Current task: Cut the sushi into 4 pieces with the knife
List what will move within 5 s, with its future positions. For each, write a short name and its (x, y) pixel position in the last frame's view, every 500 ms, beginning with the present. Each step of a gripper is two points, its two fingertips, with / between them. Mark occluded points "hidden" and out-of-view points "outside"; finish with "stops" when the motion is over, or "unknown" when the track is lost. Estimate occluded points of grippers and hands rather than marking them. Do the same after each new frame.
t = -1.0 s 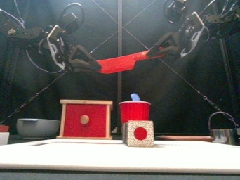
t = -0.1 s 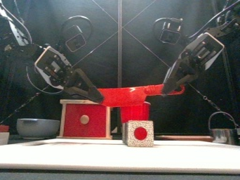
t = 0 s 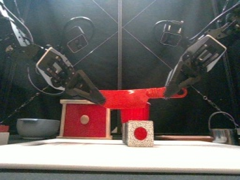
red plastic knife: (135, 97) (140, 107) (143, 112) (146, 113) (140, 107) (136, 106) (136, 109) (134, 117) (133, 114) (133, 111) (132, 103)
toy sushi roll: (138, 133) (138, 133) (137, 134) (135, 134) (134, 134) stops
left gripper: (105, 102)/(104, 100) (109, 109)/(108, 107) (111, 113)/(110, 111) (112, 112)/(111, 109) (109, 114)/(108, 112) (105, 118)/(105, 115) (104, 118)/(104, 115) (101, 128)/(101, 125) (101, 123)/(101, 120) (101, 119)/(101, 116) (101, 110)/(101, 108)
right gripper: (165, 97)/(165, 93) (171, 109)/(170, 106) (173, 116)/(172, 113) (176, 121)/(174, 118) (169, 104)/(167, 101) (165, 99)/(164, 96) (166, 106)/(164, 103) (164, 114)/(163, 111) (163, 112)/(161, 109) (161, 111)/(160, 108) (160, 103)/(159, 100)

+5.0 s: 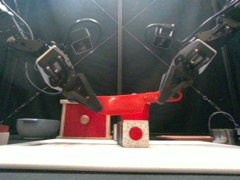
red plastic knife: (132, 103) (136, 105) (138, 116) (140, 131) (139, 132) (136, 114) (135, 101) (137, 105) (139, 110) (142, 125) (144, 132)
left gripper: (101, 110)/(101, 108) (102, 113)/(102, 110) (102, 124)/(102, 121) (104, 138)/(104, 135) (104, 138)/(104, 135) (102, 121)/(102, 118) (101, 108)/(101, 106) (101, 112)/(101, 110) (101, 116)/(101, 113) (102, 132)/(103, 129) (103, 140)/(103, 137)
right gripper: (160, 103)/(159, 100) (167, 104)/(165, 101) (170, 118)/(168, 115) (174, 134)/(172, 131) (171, 136)/(169, 133) (168, 115)/(166, 112) (167, 100)/(165, 97) (171, 108)/(168, 105) (175, 116)/(172, 113) (178, 131)/(175, 128) (182, 138)/(179, 135)

